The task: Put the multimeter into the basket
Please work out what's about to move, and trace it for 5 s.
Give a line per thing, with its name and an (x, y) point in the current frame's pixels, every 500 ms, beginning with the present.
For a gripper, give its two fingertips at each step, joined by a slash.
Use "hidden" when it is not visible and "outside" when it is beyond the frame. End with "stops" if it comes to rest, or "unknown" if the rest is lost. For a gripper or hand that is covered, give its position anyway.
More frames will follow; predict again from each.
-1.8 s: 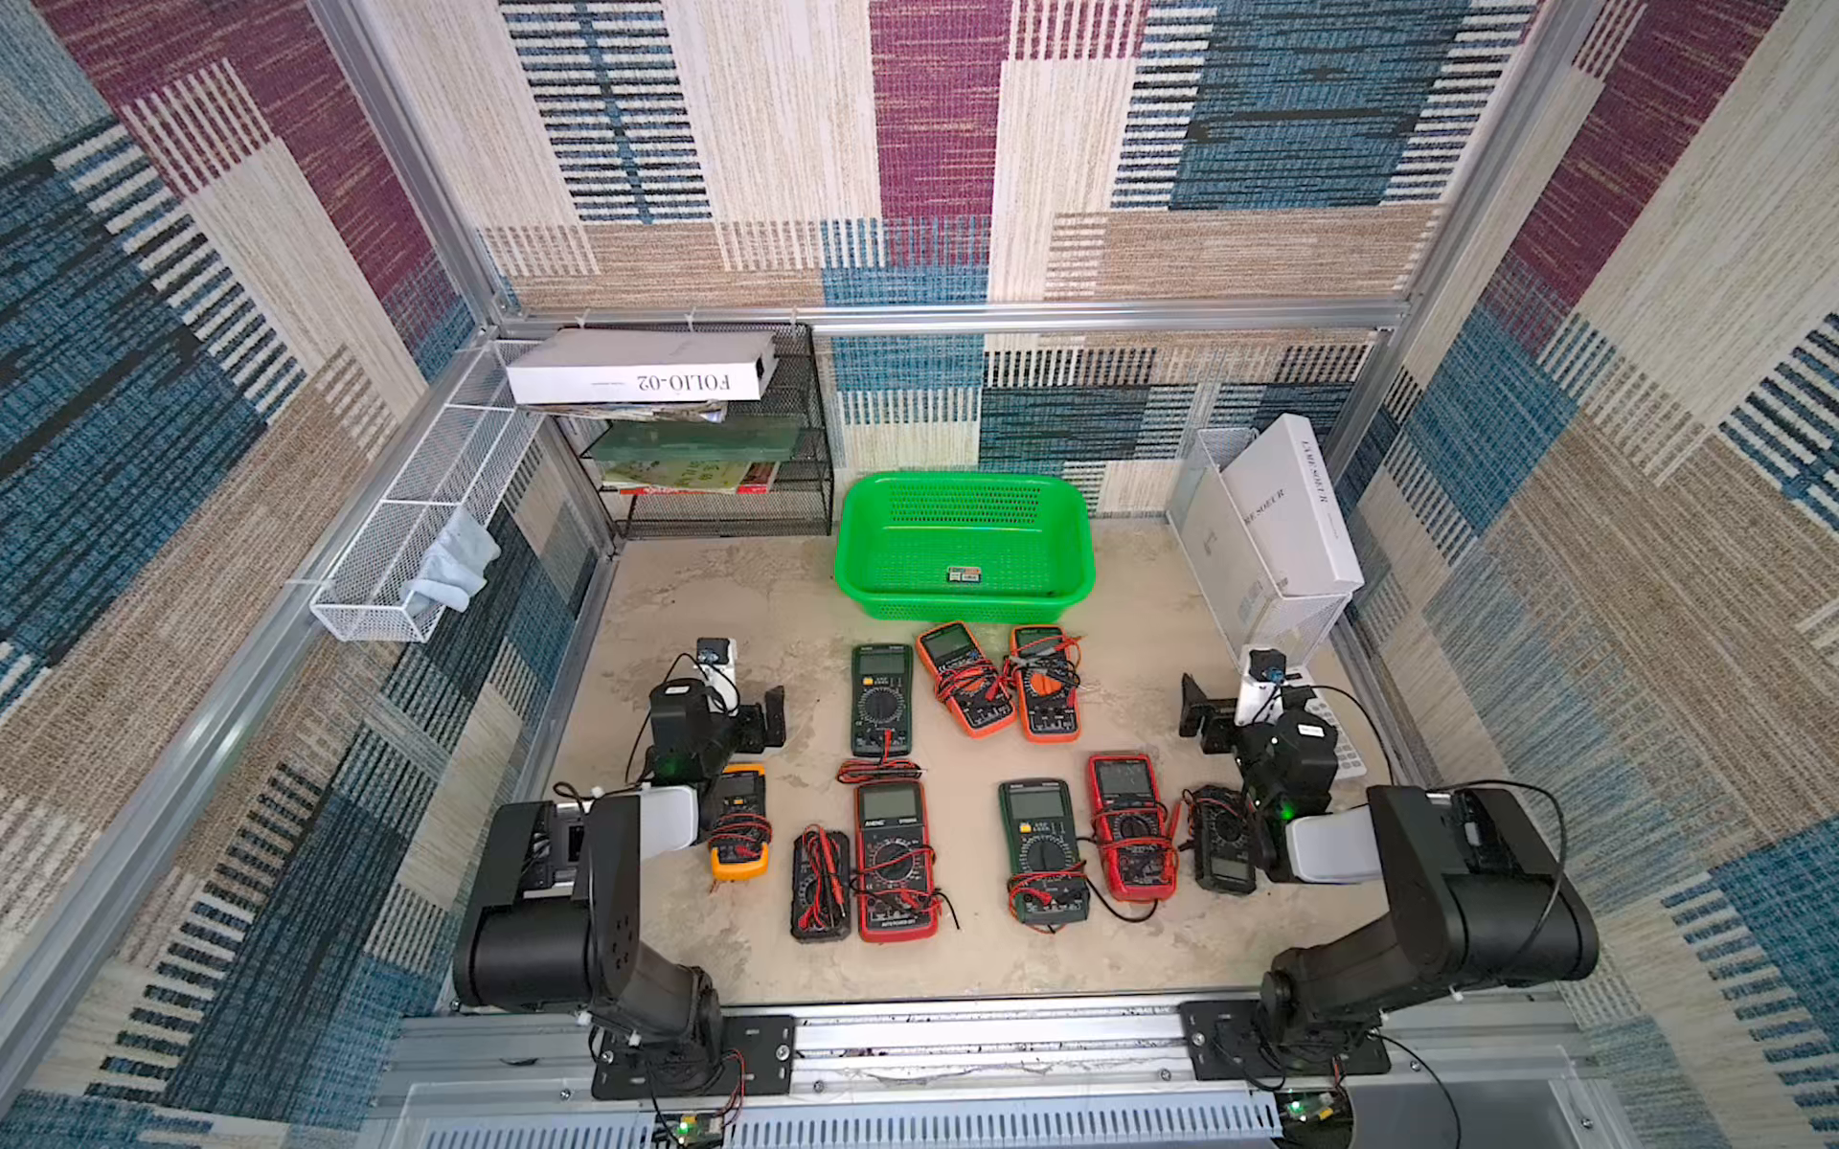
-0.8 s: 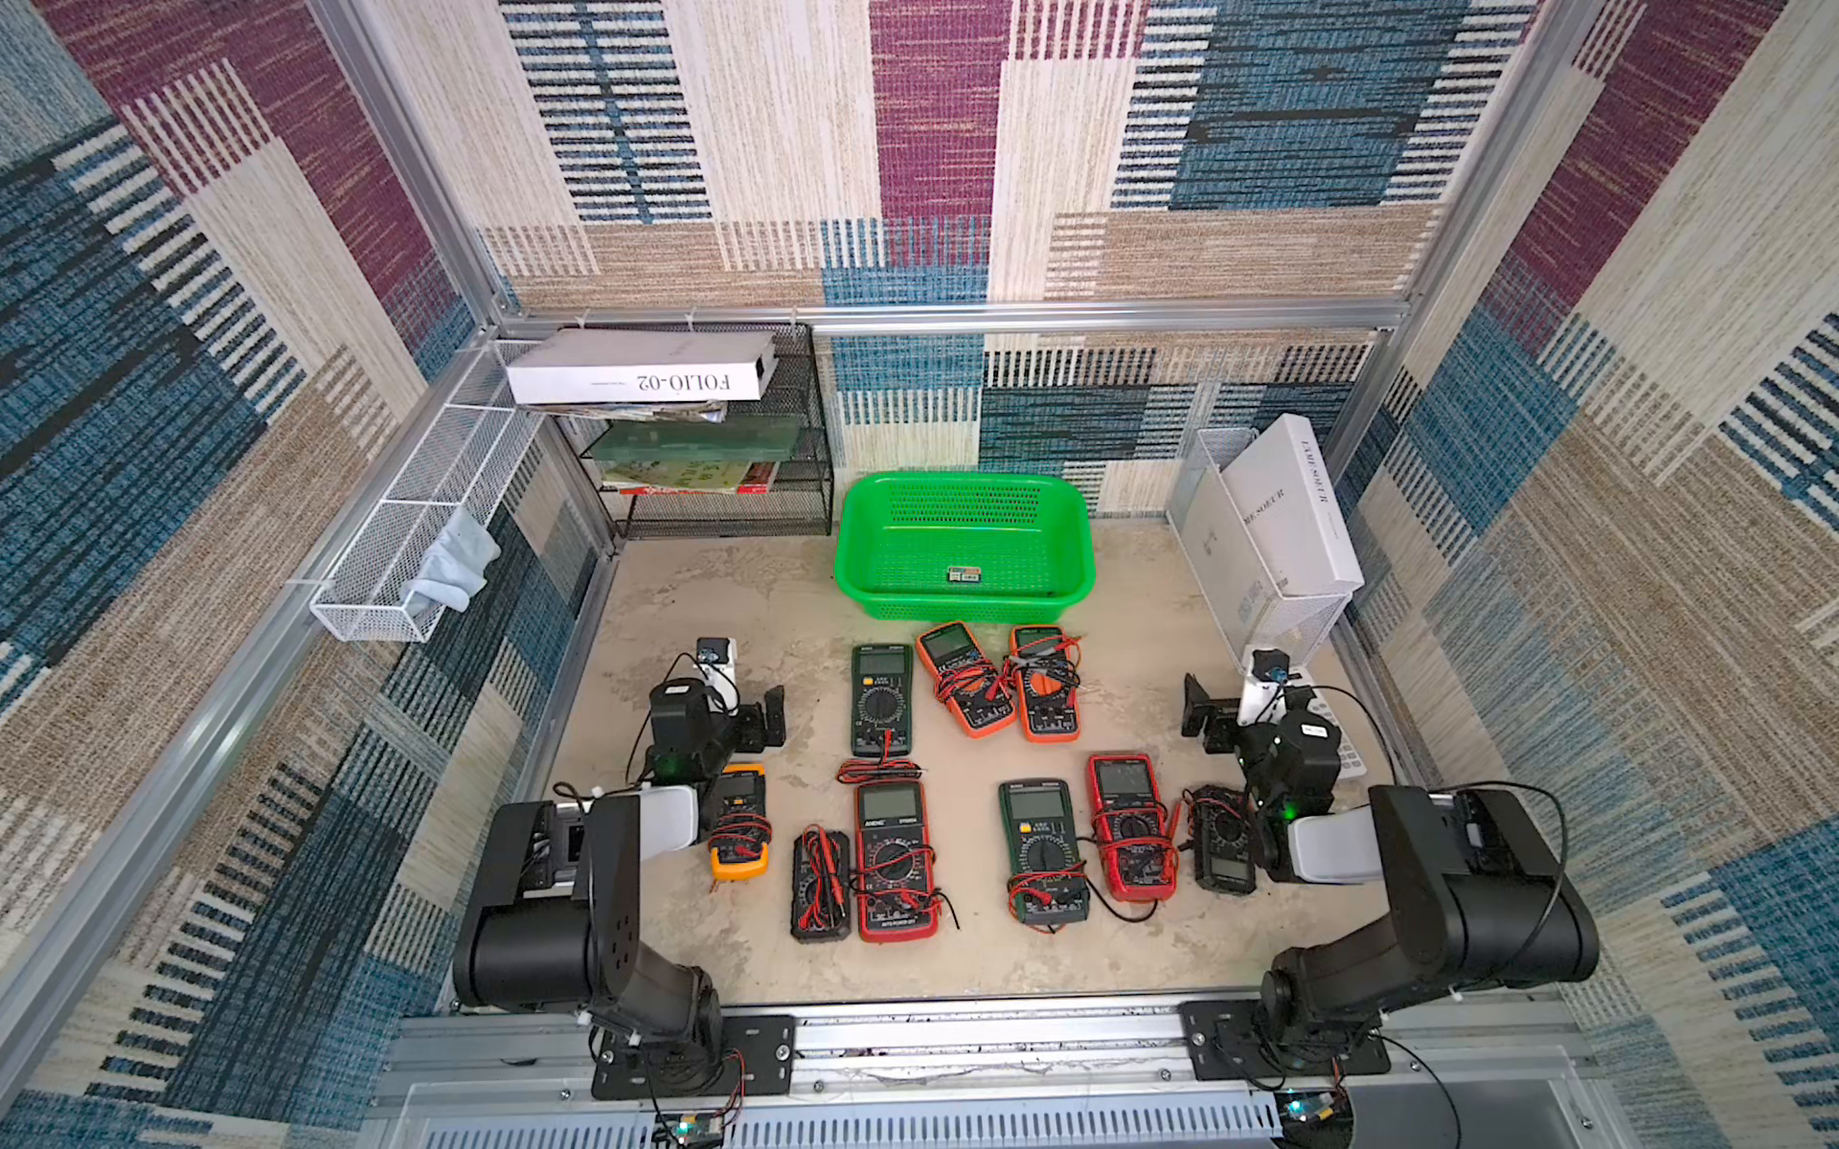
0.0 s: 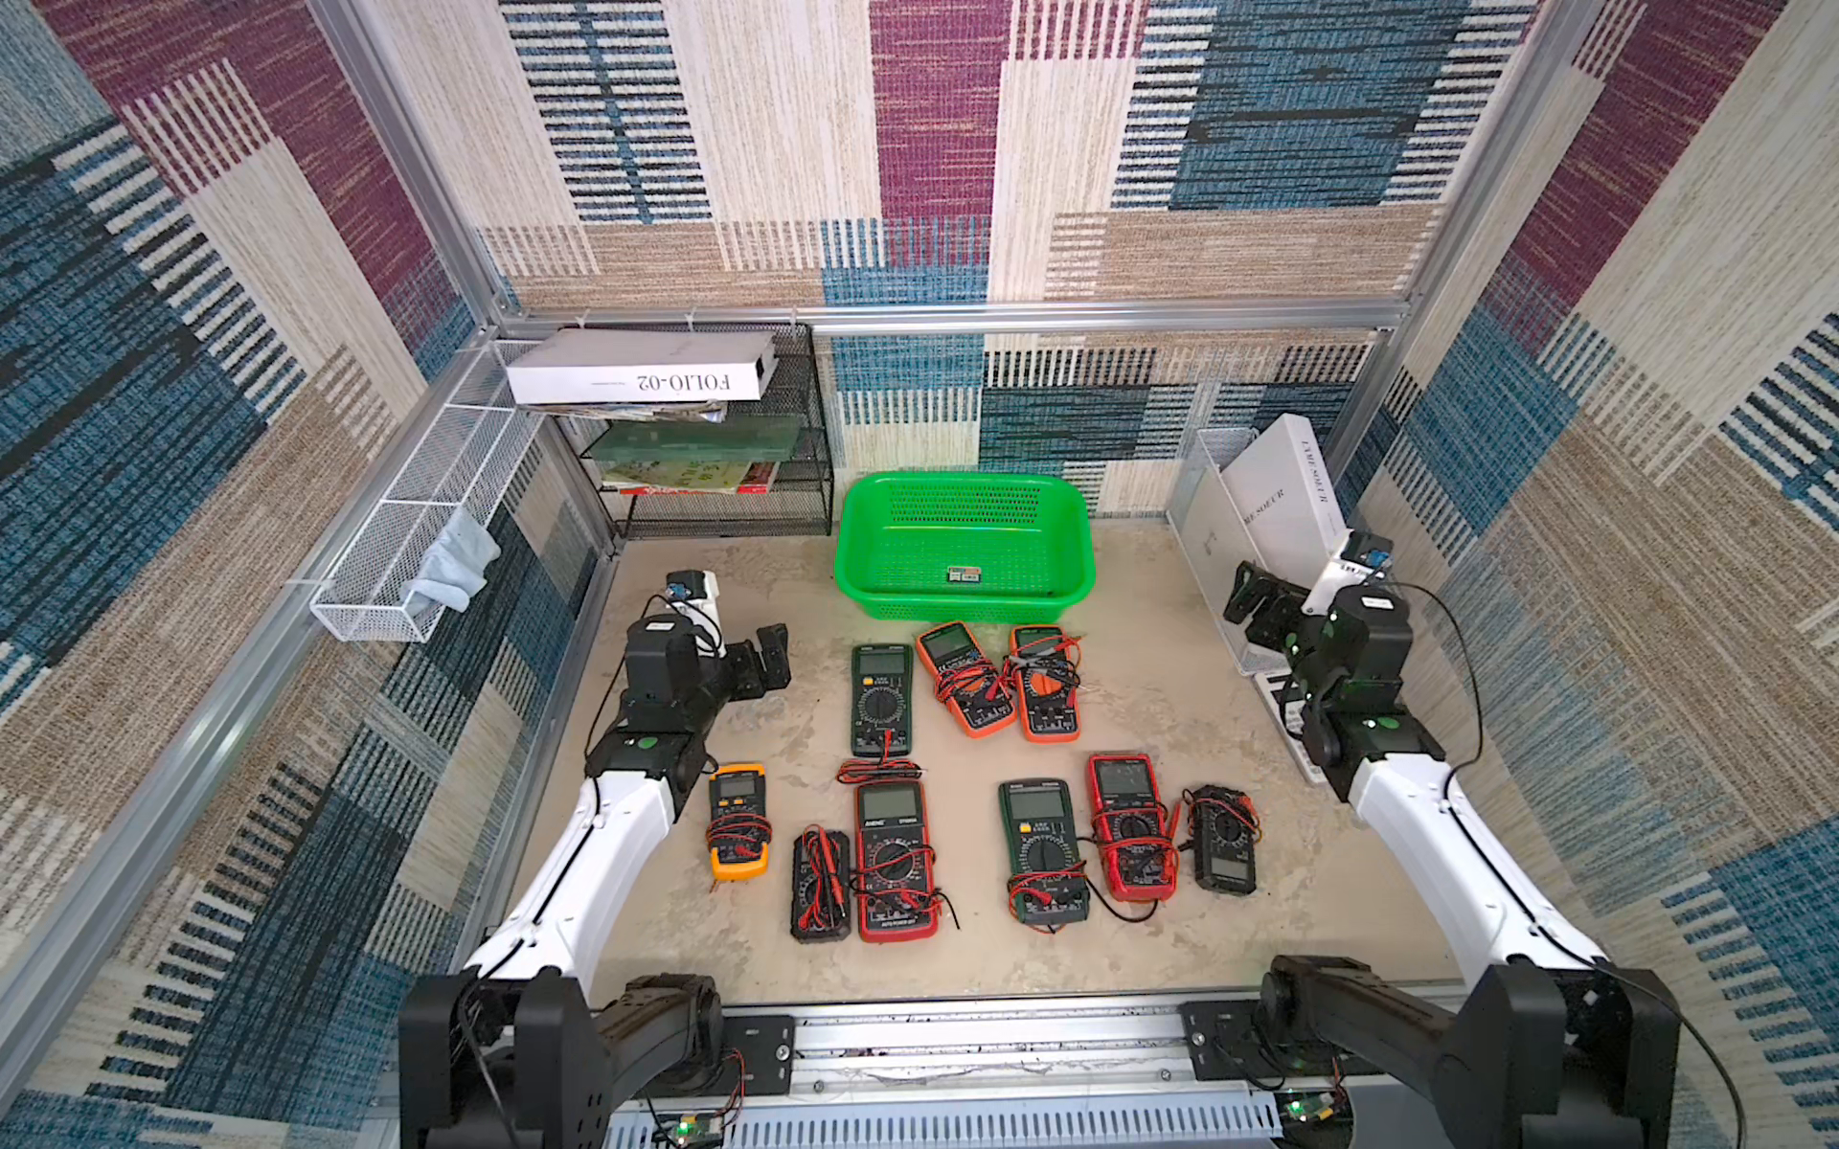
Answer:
orange multimeter with black dial: (965, 678) (965, 678) (965, 678) (965, 678) (965, 678) (971, 705) stops
robot's left gripper: (712, 639)/(784, 630) (780, 639)/(846, 618) (785, 614)/(849, 586) (791, 603)/(853, 576) (800, 618)/(860, 592) (804, 655)/(866, 630) (805, 642)/(868, 614) (809, 657)/(877, 629) (837, 739)/(905, 717) (844, 747)/(912, 724) (841, 755)/(910, 732)
robot's right gripper: (1239, 565)/(1313, 591) (1120, 592)/(1186, 611) (1081, 559)/(1144, 580) (1069, 570)/(1130, 590) (1064, 589)/(1126, 607) (1074, 611)/(1137, 631) (1079, 597)/(1145, 617) (1083, 652)/(1156, 666) (1075, 696)/(1147, 698) (1040, 700)/(1109, 694) (1022, 708)/(1089, 698)

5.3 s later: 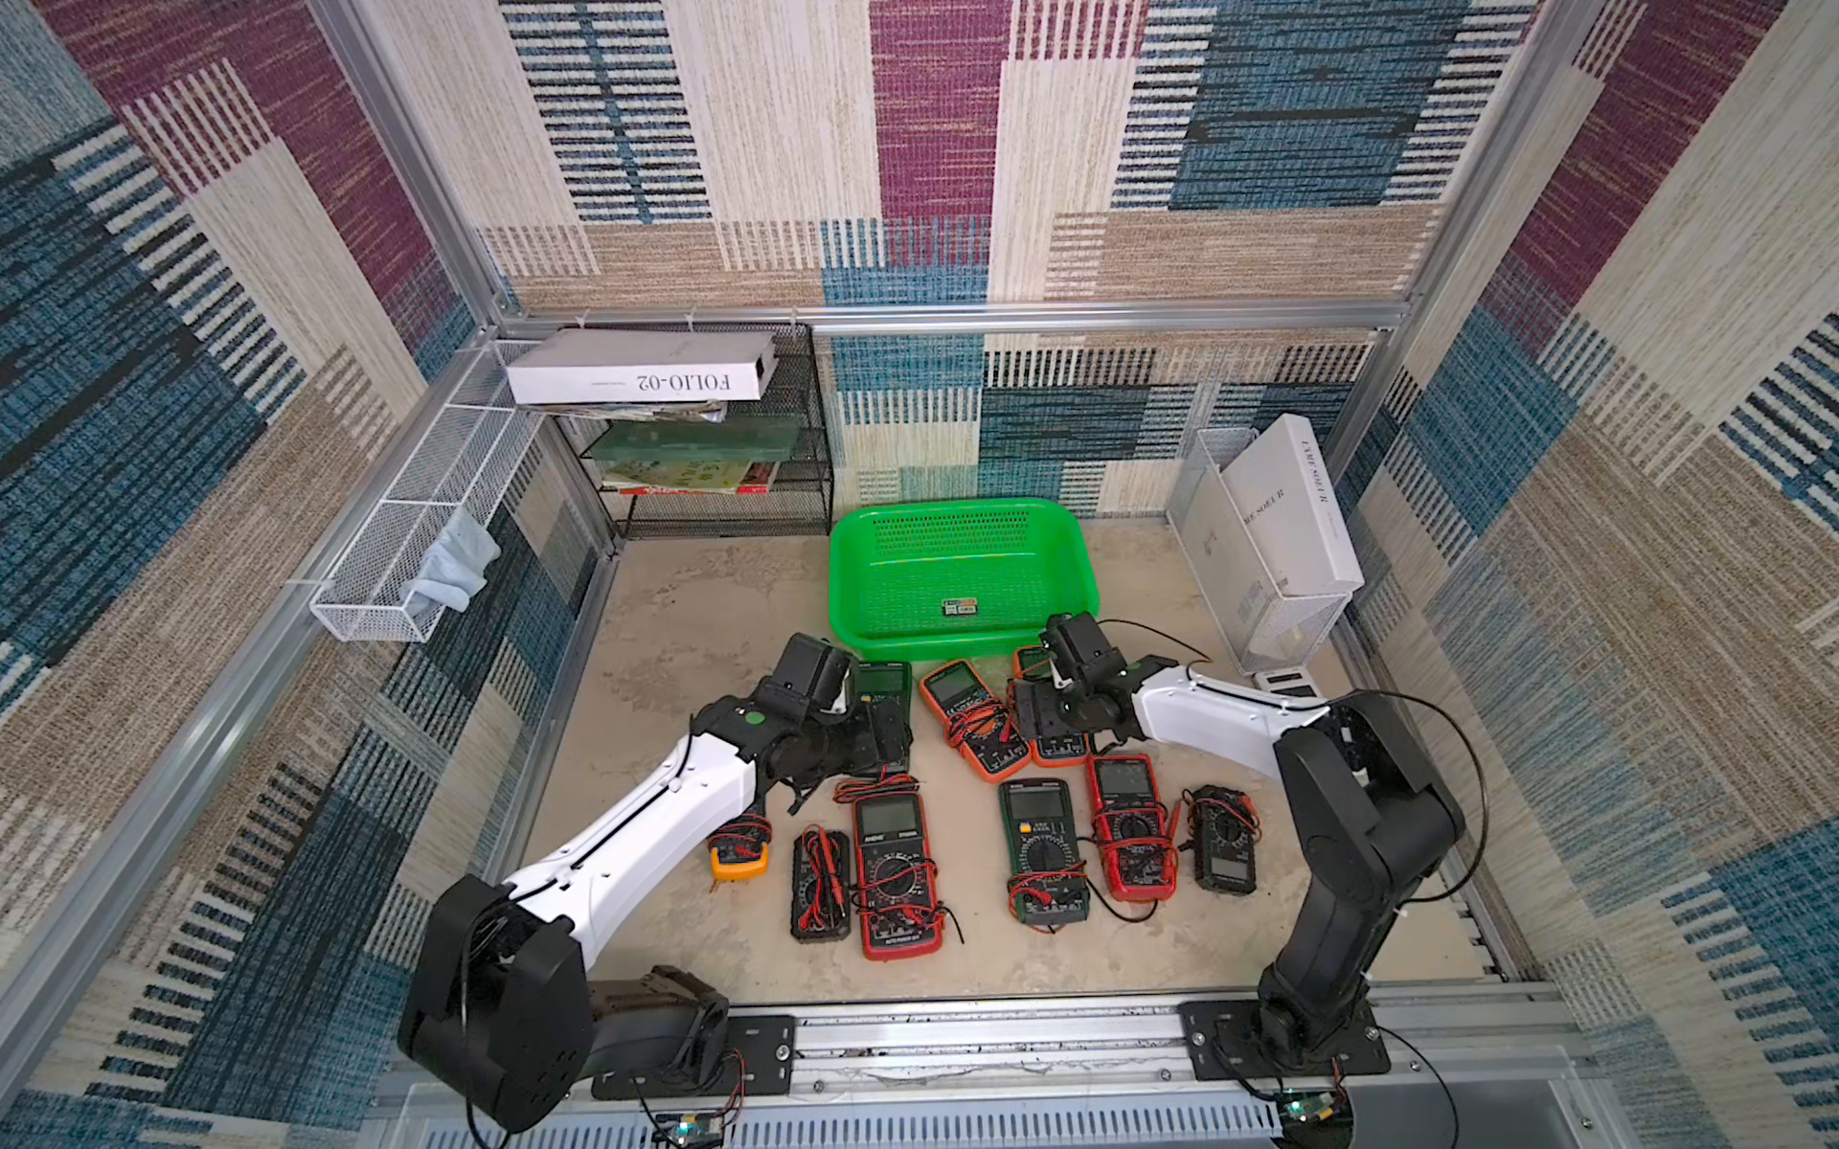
green plastic basket: (963, 577) (963, 577) (963, 577) (963, 574) (963, 574) (963, 574) (963, 574) (991, 582) stops
orange multimeter with orange dial: (1049, 704) (1046, 704) (1062, 687) (1058, 641) (1029, 576) (1028, 554) (1026, 574) (1045, 601) (1058, 608) stops
robot's left gripper: (841, 759)/(910, 737) (841, 760)/(910, 738) (848, 735)/(916, 713) (871, 691)/(938, 670) (902, 662)/(964, 642) (906, 659)/(968, 639) (905, 665)/(967, 645) (899, 680)/(961, 659) (896, 686)/(958, 663) (895, 683)/(957, 660) (879, 695)/(944, 674)
robot's right gripper: (1020, 715)/(1085, 705) (1020, 716)/(1074, 708) (1035, 710)/(1092, 705) (1030, 646)/(1089, 644) (1000, 578)/(1057, 576) (1002, 558)/(1054, 556) (999, 585)/(1050, 582) (1018, 618)/(1070, 614) (1026, 613)/(1079, 619) (1033, 599)/(1096, 615) (1016, 578)/(1084, 592)

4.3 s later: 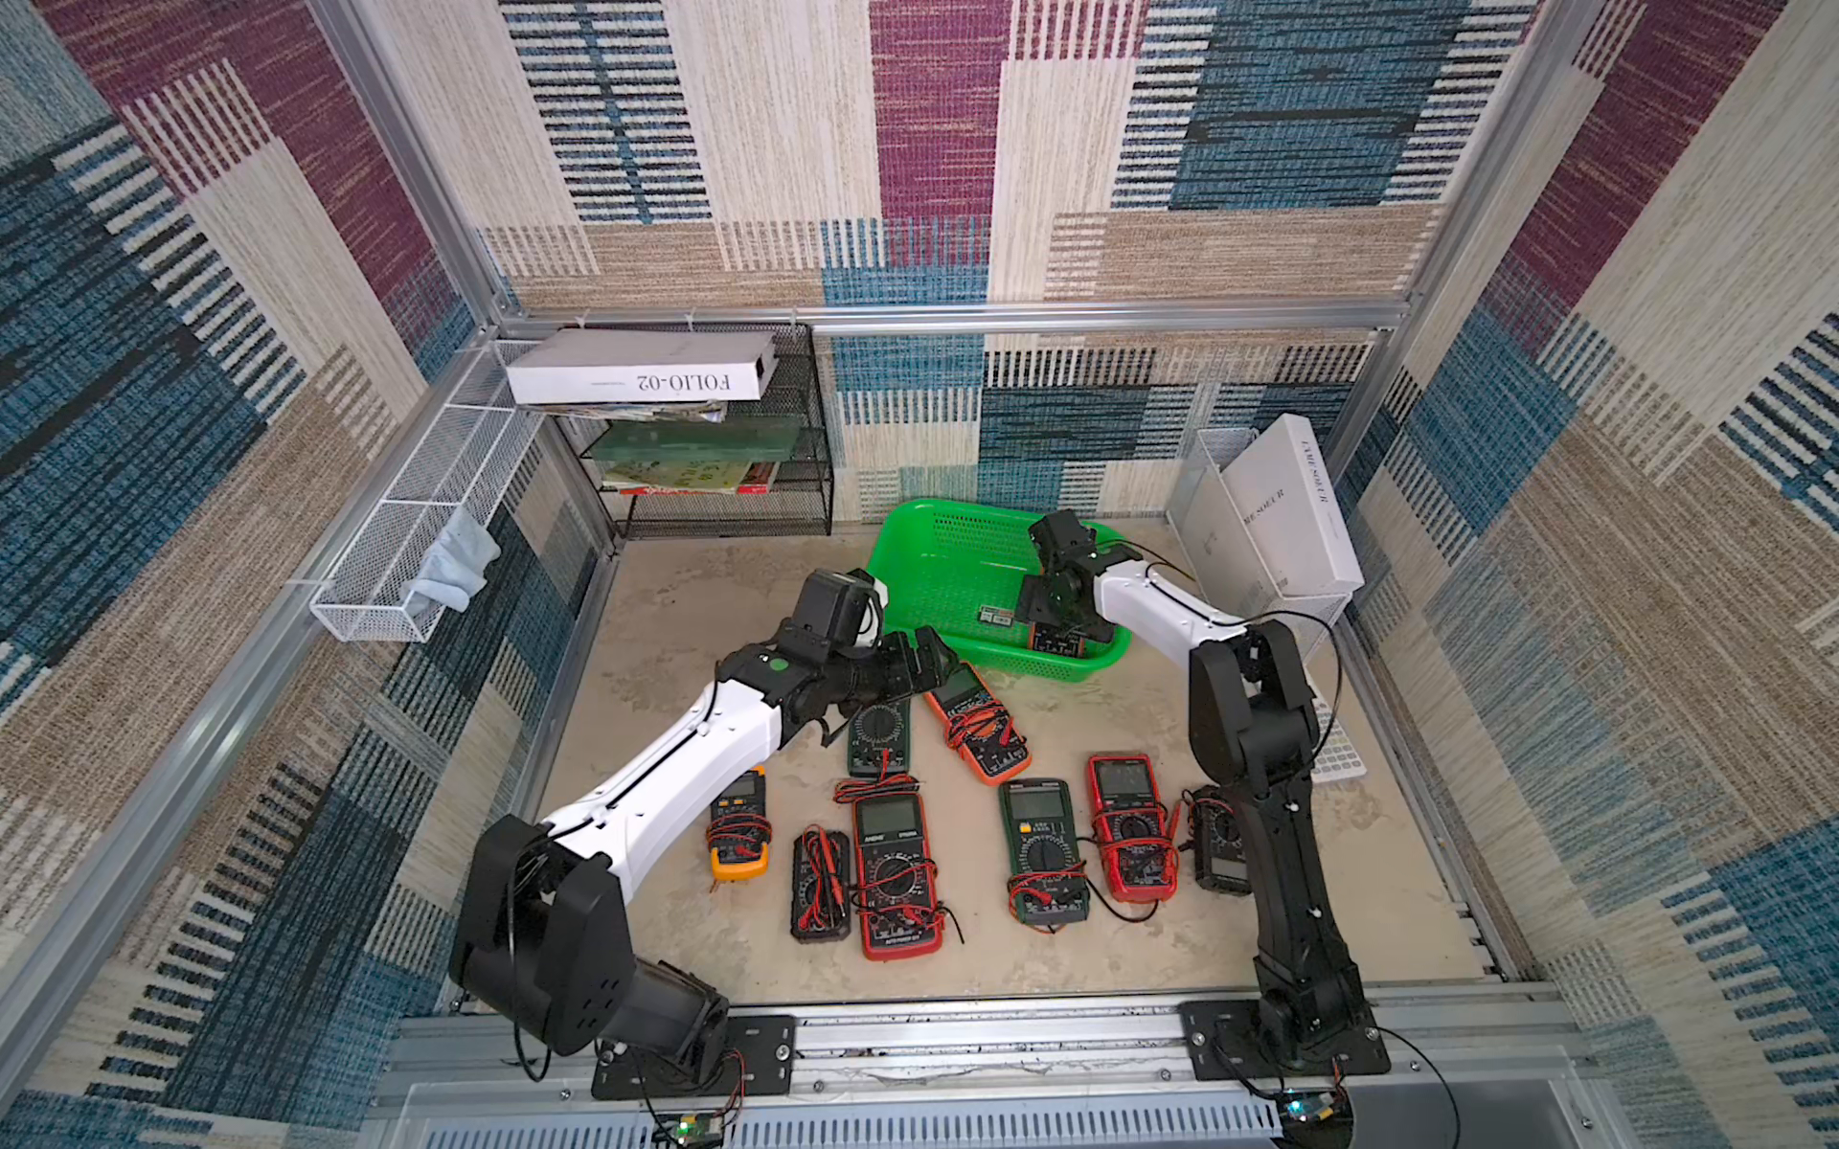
orange multimeter with black dial: (974, 718) (974, 718) (974, 718) (974, 718) (974, 718) (974, 720) (974, 723) (976, 731) (975, 731) (974, 704) (976, 670)
robot's left gripper: (895, 684)/(957, 661) (889, 684)/(953, 662) (855, 734)/(921, 714) (821, 785)/(889, 763) (823, 786)/(891, 765) (825, 784)/(893, 764) (825, 784)/(893, 764) (826, 782)/(895, 762) (833, 771)/(900, 749) (838, 726)/(906, 704) (844, 698)/(910, 673)
robot's right gripper: (1030, 610)/(1090, 624) (1029, 578)/(1094, 594) (994, 618)/(1067, 624) (994, 728)/(1063, 712) (971, 735)/(1035, 707) (951, 733)/(1012, 704) (942, 733)/(1002, 705) (945, 734)/(994, 712) (941, 739)/(994, 714) (936, 711)/(994, 691) (938, 667)/(1002, 661)

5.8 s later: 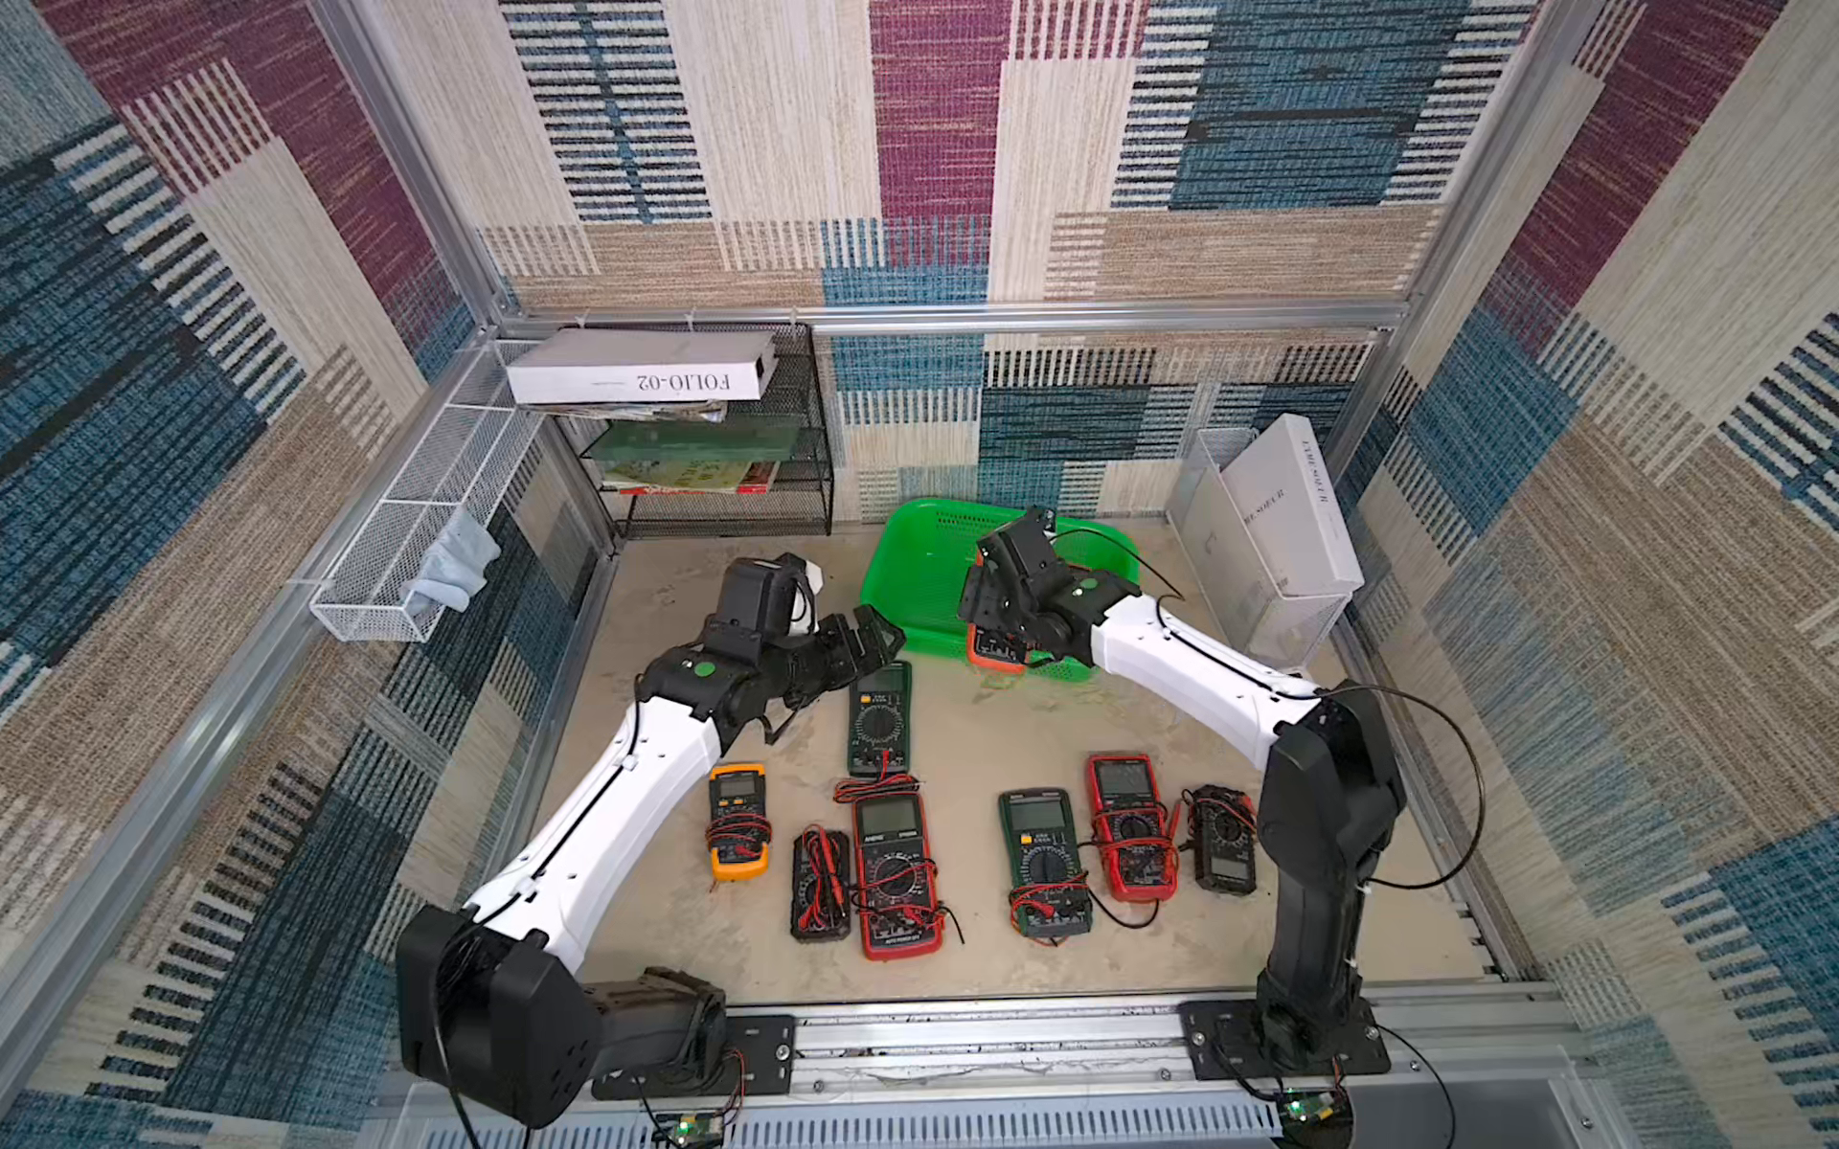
robot's left gripper: (842, 668)/(902, 637) (845, 677)/(904, 646) (846, 680)/(905, 649) (844, 686)/(903, 656) (843, 688)/(902, 658) (837, 687)/(898, 657) (817, 699)/(884, 675) (814, 720)/(883, 700) (831, 739)/(901, 728) (832, 742)/(903, 740) (843, 740)/(913, 741)
robot's right gripper: (969, 592)/(1030, 607) (976, 561)/(1034, 577) (974, 581)/(1030, 592) (979, 610)/(1035, 619) (975, 611)/(1038, 620) (971, 581)/(1037, 592) (953, 578)/(1024, 586) (975, 651)/(1046, 659) (987, 722)/(1055, 727) (974, 754)/(1040, 757) (967, 760)/(1033, 762)

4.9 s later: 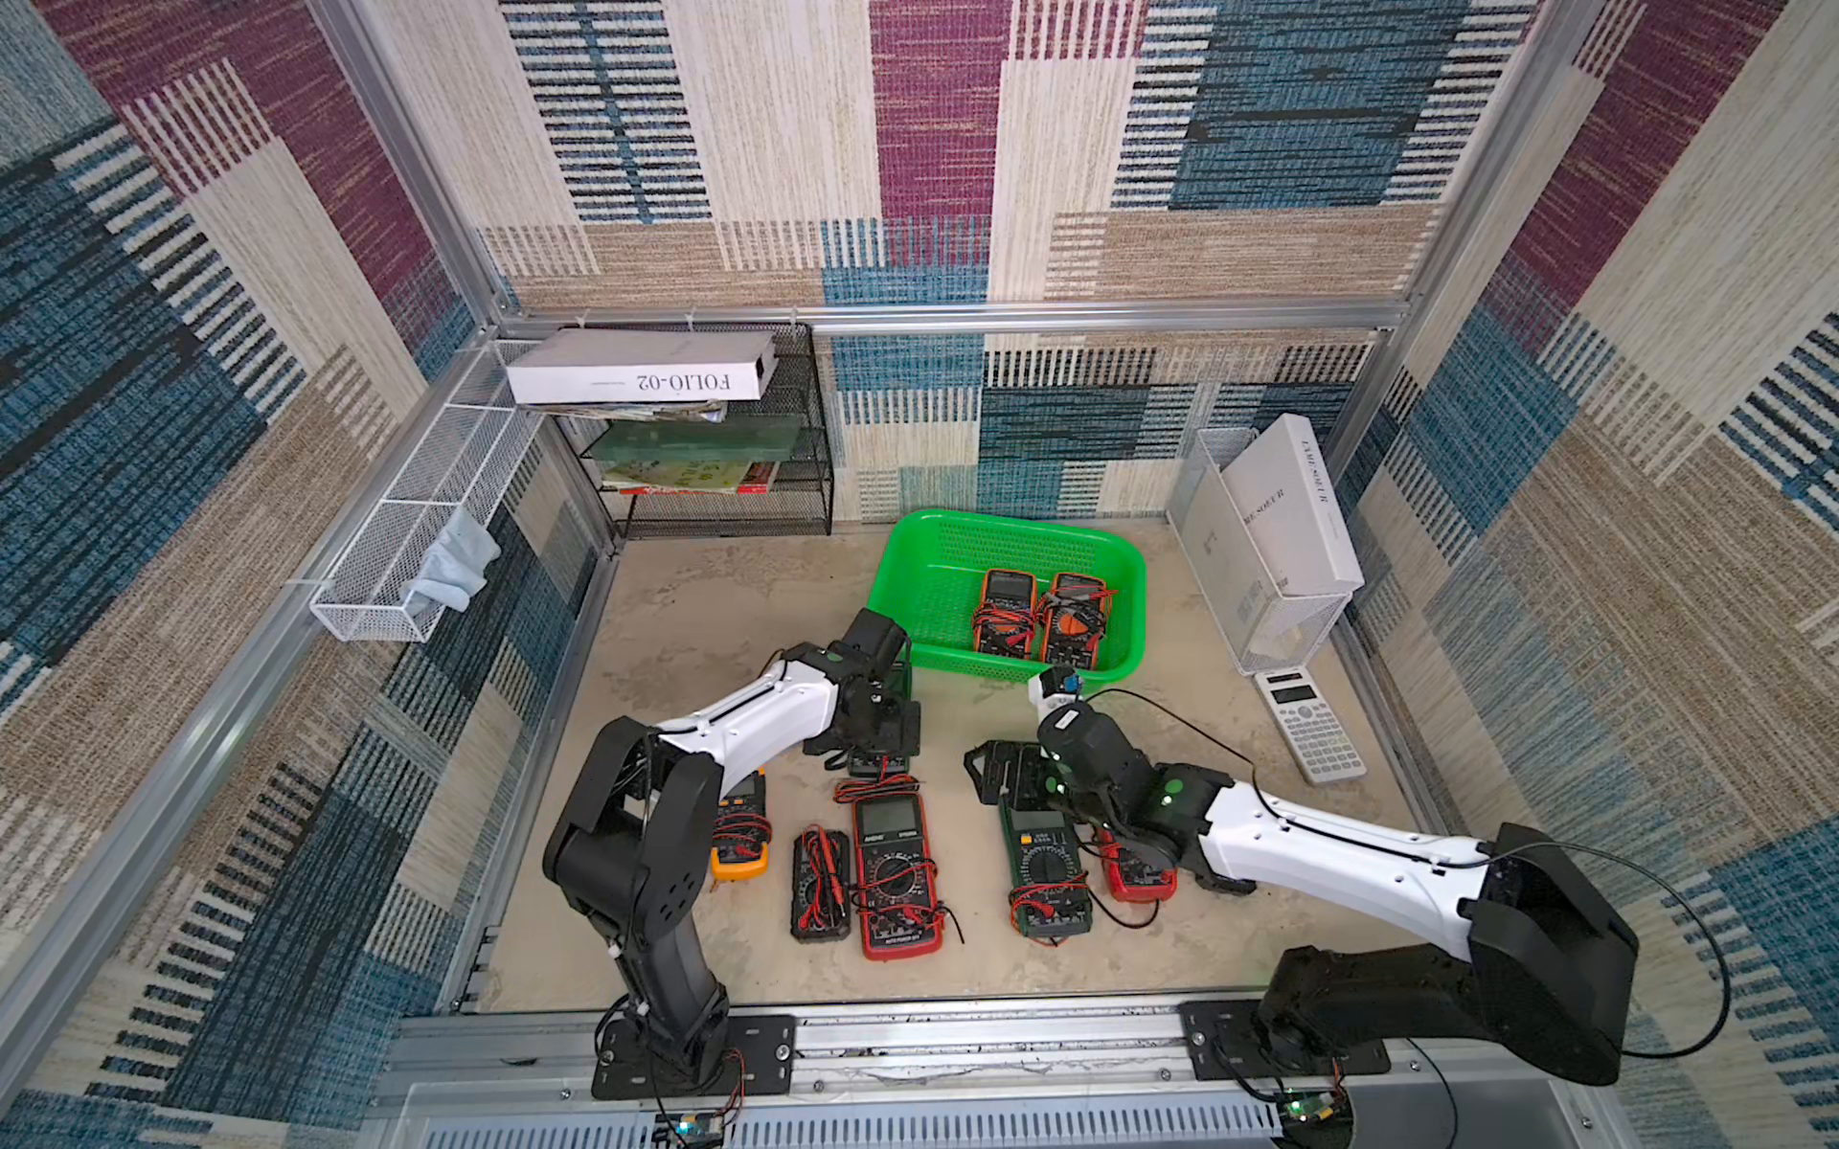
dark green multimeter with bundled leads: (879, 718) (879, 718) (878, 718) (870, 710) (858, 697) (847, 683) (859, 637) (901, 583) (937, 554) (948, 574) (945, 603)
robot's left gripper: (838, 742)/(909, 742) (842, 745)/(912, 746) (847, 747)/(910, 746) (848, 747)/(906, 746) (826, 739)/(885, 731) (815, 719)/(877, 709) (828, 674)/(892, 667) (872, 614)/(935, 612) (905, 578)/(965, 583) (918, 586)/(974, 592) (912, 623)/(967, 629)
robot's right gripper: (967, 759)/(1032, 761) (972, 759)/(1037, 763) (975, 757)/(1040, 762) (974, 758)/(1039, 762) (968, 755)/(1032, 758) (956, 716)/(1020, 718) (961, 694)/(1023, 698) (978, 691)/(1039, 697) (1012, 691)/(1072, 703) (1029, 691)/(1089, 705) (1035, 697)/(1095, 712)

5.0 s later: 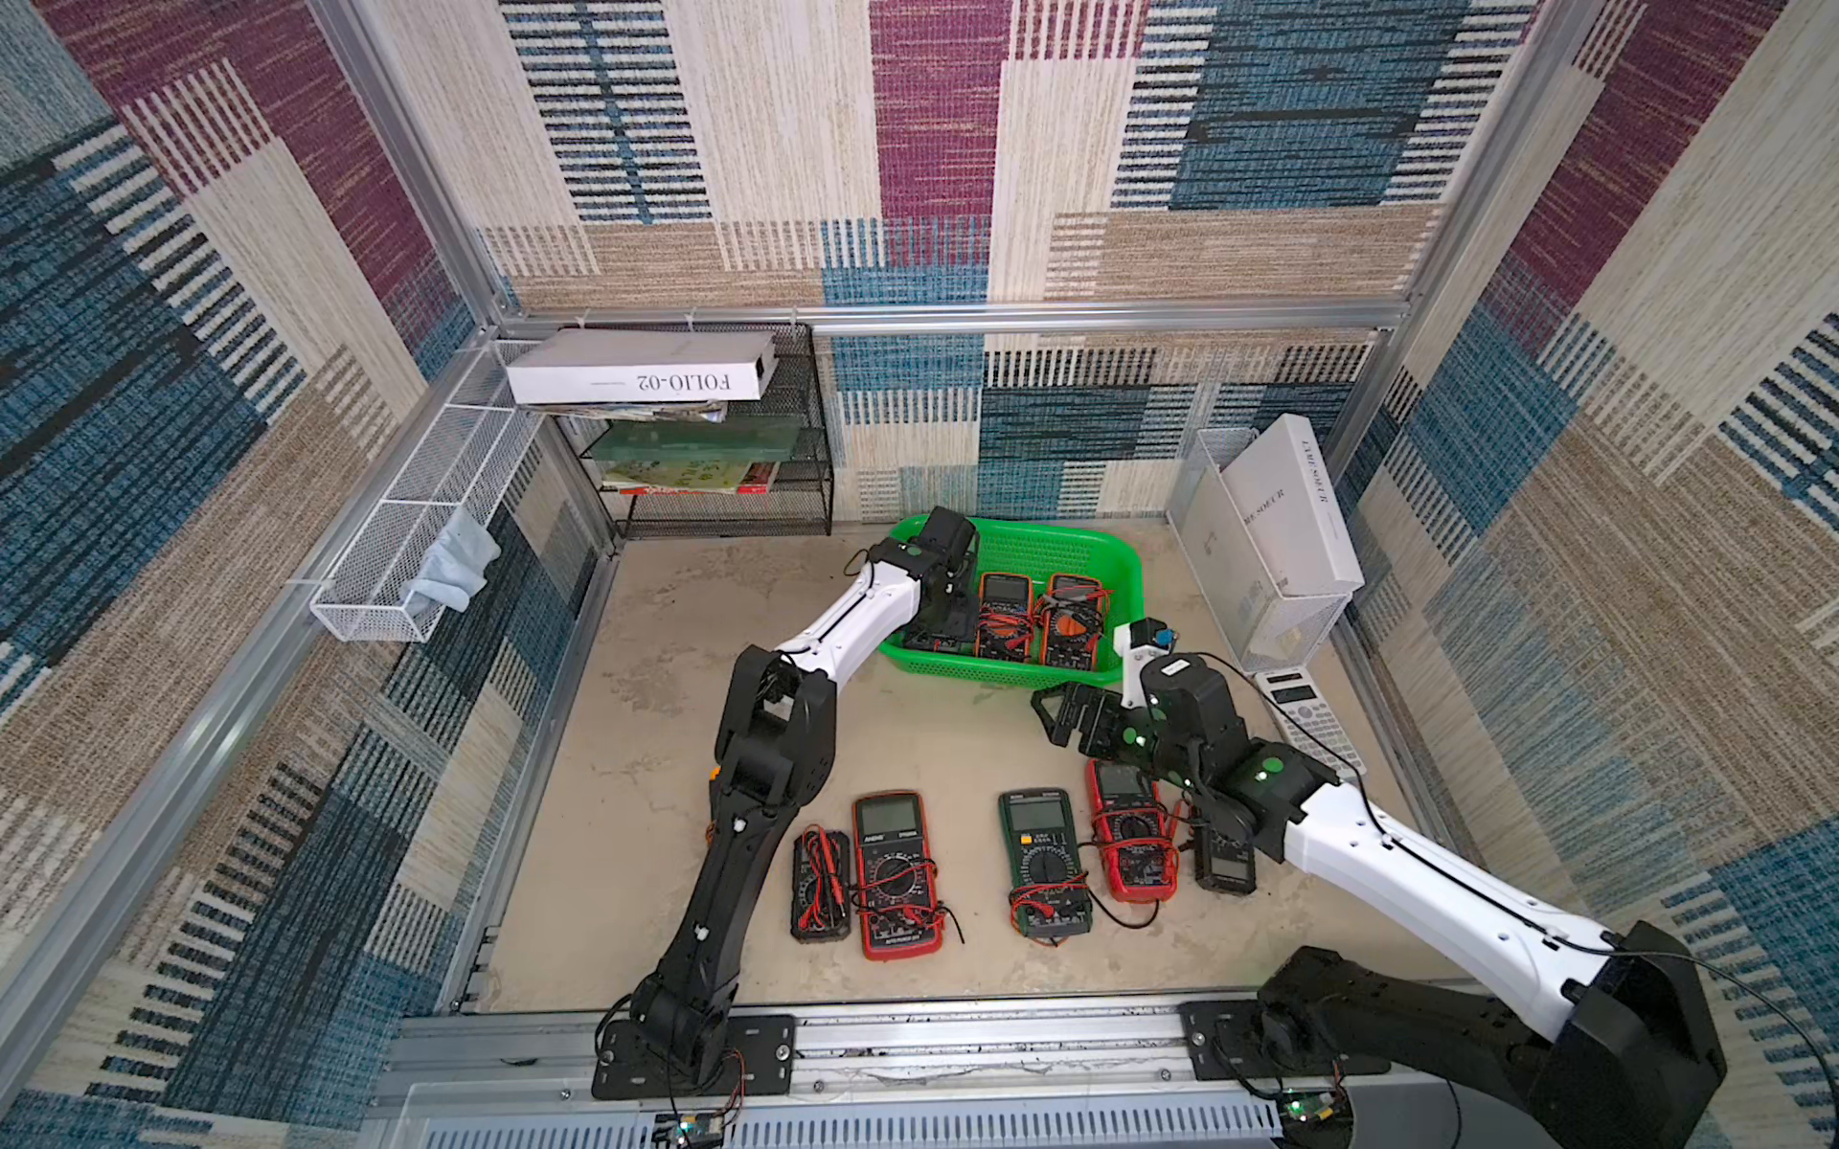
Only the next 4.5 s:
robot's left gripper: (912, 623)/(967, 629) (897, 653)/(952, 657) (893, 651)/(958, 648) (892, 631)/(960, 621) (881, 681)/(951, 664) (879, 739)/(946, 714) (891, 794)/(955, 770) (895, 809)/(956, 782) stops
robot's right gripper: (1035, 697)/(1095, 712) (1031, 698)/(1090, 714) (1031, 698)/(1090, 713) (1023, 704)/(1085, 716) (1033, 739)/(1102, 745) (1066, 775)/(1139, 781) (1099, 810)/(1175, 820) (1105, 828)/(1181, 839) (1094, 827)/(1170, 834) (1094, 837)/(1166, 843)

